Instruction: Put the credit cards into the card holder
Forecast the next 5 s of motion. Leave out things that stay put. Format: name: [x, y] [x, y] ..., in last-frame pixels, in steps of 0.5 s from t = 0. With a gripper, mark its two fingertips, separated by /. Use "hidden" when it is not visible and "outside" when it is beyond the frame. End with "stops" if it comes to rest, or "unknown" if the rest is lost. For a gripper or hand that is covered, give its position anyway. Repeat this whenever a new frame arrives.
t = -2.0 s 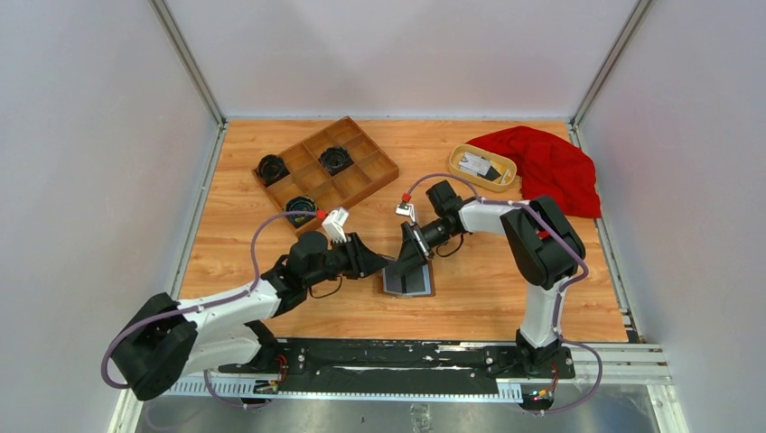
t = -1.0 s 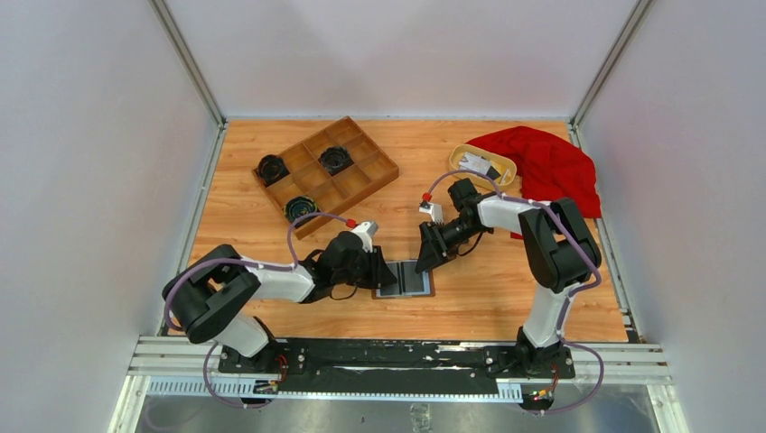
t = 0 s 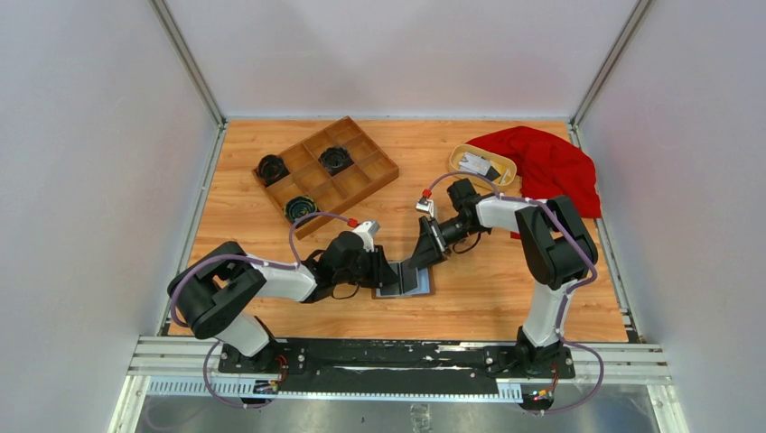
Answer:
yellow oval tray: [482, 167] [482, 167] [482, 167] [482, 167] [482, 167] [482, 167] [482, 167] [482, 167] [481, 183] [478, 206] [478, 206]
white credit card: [476, 164] [476, 164] [476, 164] [476, 164] hidden [476, 164] [476, 164] [476, 164] [476, 177] hidden [478, 200]
black credit card: [490, 172] [490, 172] [490, 172] [490, 172] hidden [490, 172] [490, 172] [490, 172] [484, 190] hidden [475, 212]
robot's left gripper: [393, 278]/[399, 278] [378, 274]/[390, 273] [371, 272]/[381, 271] [374, 267]/[382, 267] [357, 228]/[381, 238] [327, 183]/[360, 202] [313, 206]/[345, 225] stops
robot's right gripper: [409, 266]/[414, 269] [394, 274]/[399, 277] [391, 273]/[395, 277] [391, 270]/[395, 273] [417, 239]/[421, 229] [467, 178]/[488, 156] [485, 163]/[505, 160] [497, 175]/[498, 175] [487, 205]/[488, 205] [452, 235]/[454, 232] [468, 197]/[479, 189]

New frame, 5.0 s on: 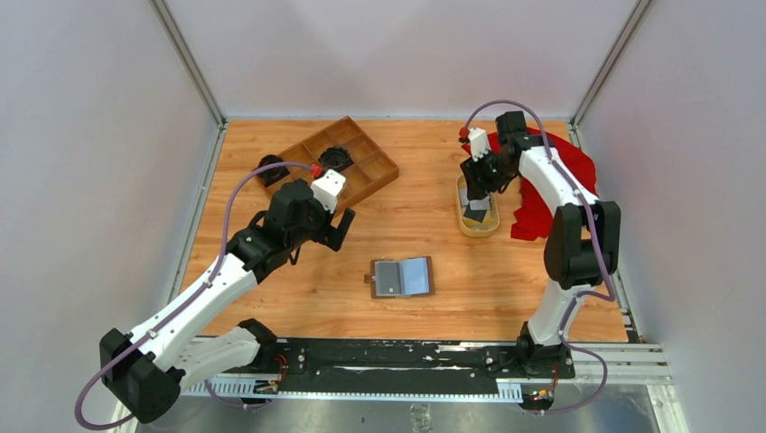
robot's left gripper: [315, 207]/[346, 226] [315, 207]/[347, 227] [315, 207]/[347, 227] [315, 207]/[347, 227] [315, 208]/[347, 227] [316, 208]/[347, 227] [316, 208]/[347, 227] [316, 208]/[347, 227] [363, 206]/[390, 218] [418, 176]/[439, 174] [442, 172]/[457, 167]
robot's right gripper: [469, 198]/[479, 190] [467, 201]/[484, 197] [467, 204]/[488, 202] [464, 205]/[488, 206] [464, 206]/[488, 207] [466, 206]/[487, 206] [469, 204]/[487, 203] [470, 201]/[488, 199] [466, 202]/[483, 200] [465, 196]/[481, 194] [464, 195]/[480, 193]

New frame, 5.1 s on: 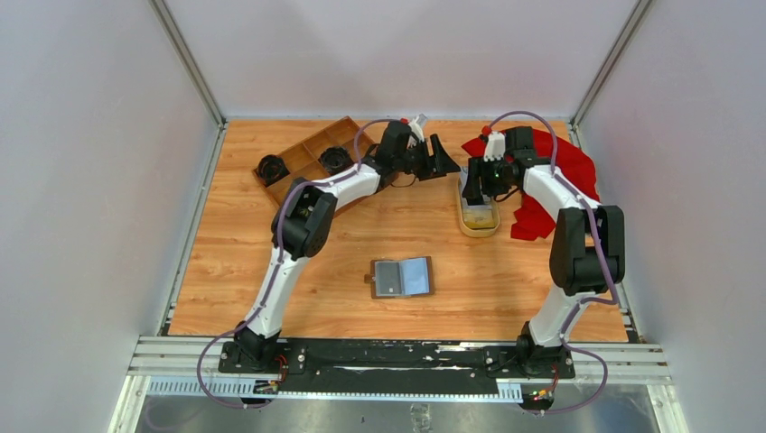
white credit card: [470, 189] [470, 189] [470, 189] hidden [452, 189] [411, 245] [413, 260] [416, 264] [418, 269] stops
robot's left gripper: [446, 174]/[459, 168] [458, 169]/[463, 166] [467, 168]/[467, 168] [468, 172]/[468, 172] [454, 160]/[454, 160] [406, 236]/[406, 236] [406, 249]/[406, 249] [410, 245]/[410, 245] [415, 252]/[415, 252] stops
robot's right gripper: [464, 194]/[480, 192] [464, 195]/[479, 192] [466, 196]/[481, 194] [464, 201]/[489, 198] [487, 188]/[517, 169] [455, 242]/[462, 217] [431, 259]/[430, 244] [424, 254]/[424, 247] [422, 253]/[422, 250] [422, 256]/[421, 252] [420, 257]/[420, 256]

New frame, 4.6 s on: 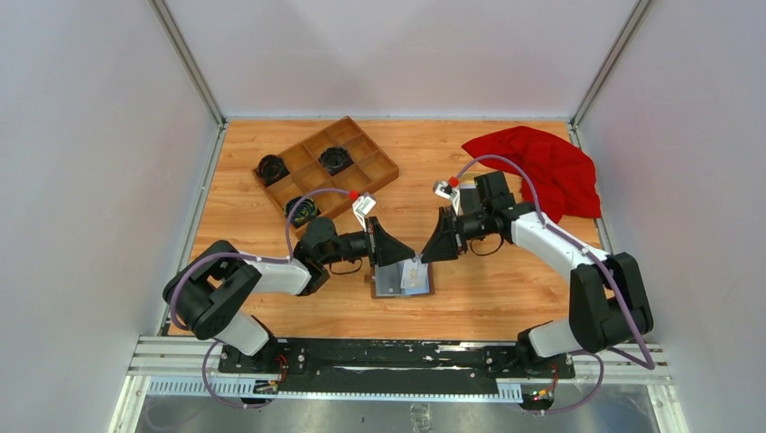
white credit card: [414, 272] [413, 272] [413, 270] [413, 267] [412, 267] [411, 271] [409, 274] [405, 276] [403, 279] stops
robot's left gripper: [415, 254]/[415, 254] [415, 254]/[415, 254] [413, 251]/[415, 255] [388, 259]/[392, 262] [383, 278]/[385, 279] stops
robot's right gripper: [421, 259]/[420, 256] [420, 258]/[420, 257] [419, 260]/[419, 260] [418, 255]/[418, 255] [417, 257]/[417, 257] [416, 261]/[416, 261] [414, 268]/[414, 268] [413, 266]/[413, 266] [408, 269]/[408, 269] [405, 270]/[405, 270] [398, 270]/[400, 270]

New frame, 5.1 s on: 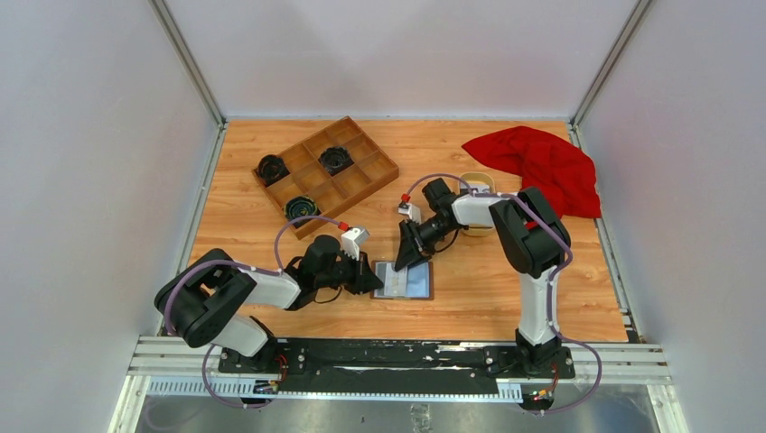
robot's left gripper: [382, 284]/[383, 284] [382, 284]/[383, 284] [382, 284]/[383, 284] [383, 285]/[383, 285] [383, 286]/[384, 286] [379, 277]/[385, 280] [367, 288]/[375, 290] [371, 286]/[378, 288] [365, 285]/[373, 287] [354, 252]/[374, 263] [339, 200]/[369, 220]
robot's right gripper: [396, 269]/[401, 270] [399, 265]/[409, 261] [410, 271]/[411, 268] [408, 279]/[408, 276] [403, 279]/[403, 276] [400, 280]/[401, 276] [398, 282]/[399, 278] [395, 285]/[396, 282] [397, 280]/[398, 276] [425, 246]/[425, 238] [461, 202]/[472, 191]

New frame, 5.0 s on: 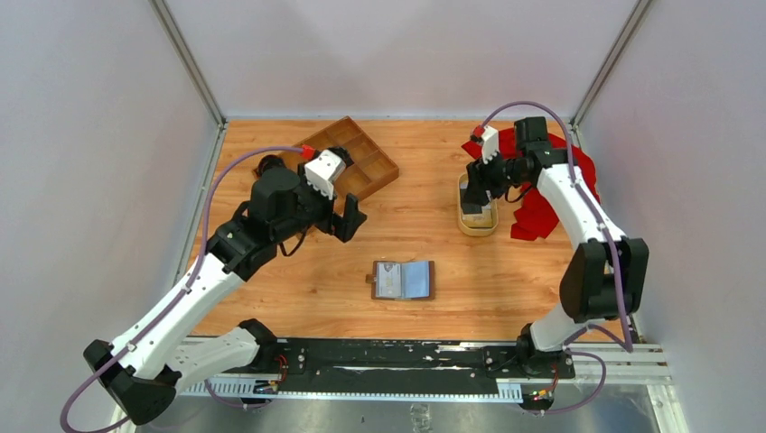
black credit card: [470, 201] [470, 201] [471, 201] [472, 201] [474, 203] [473, 204] [469, 203] [467, 202] [464, 200] [479, 191] [489, 186]
robot's left gripper: [335, 194]/[366, 215] [309, 212]/[341, 232] stops
robot's right gripper: [463, 200]/[475, 190] [463, 193]/[479, 191] [463, 194]/[482, 197] [465, 195]/[486, 203] [463, 193]/[485, 203] [457, 196]/[480, 204] [455, 193]/[474, 200] [458, 194]/[469, 198] [464, 199]/[466, 200] [480, 194]/[480, 194] [496, 184]/[496, 184]

